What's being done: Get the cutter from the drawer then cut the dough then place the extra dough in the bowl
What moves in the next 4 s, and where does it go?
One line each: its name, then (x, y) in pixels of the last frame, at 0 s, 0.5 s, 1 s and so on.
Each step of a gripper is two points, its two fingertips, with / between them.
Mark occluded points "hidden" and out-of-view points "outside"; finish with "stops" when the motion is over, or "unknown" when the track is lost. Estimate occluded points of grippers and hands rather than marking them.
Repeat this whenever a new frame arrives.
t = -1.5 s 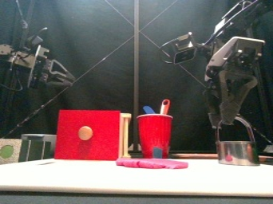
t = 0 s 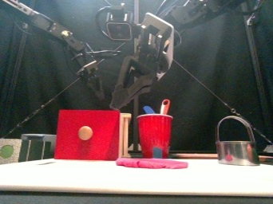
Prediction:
red drawer with wooden knob: (90, 135) (90, 135) (90, 135) (90, 135) (92, 135) (95, 135) (96, 135) (98, 136) (99, 136)
robot's left gripper: (106, 100)/(106, 100) (110, 119)/(110, 119) (107, 128)/(107, 128) (107, 131)/(107, 131) (107, 131)/(107, 131) (105, 134)/(105, 134) (110, 131)/(110, 131) stops
robot's right gripper: (117, 100)/(118, 101) (92, 110)/(93, 111) (87, 118)/(88, 119) (86, 127)/(87, 127) (95, 132)/(95, 131) (95, 131)/(96, 130) (95, 129)/(96, 129) (96, 130)/(97, 130) (96, 132)/(97, 132)

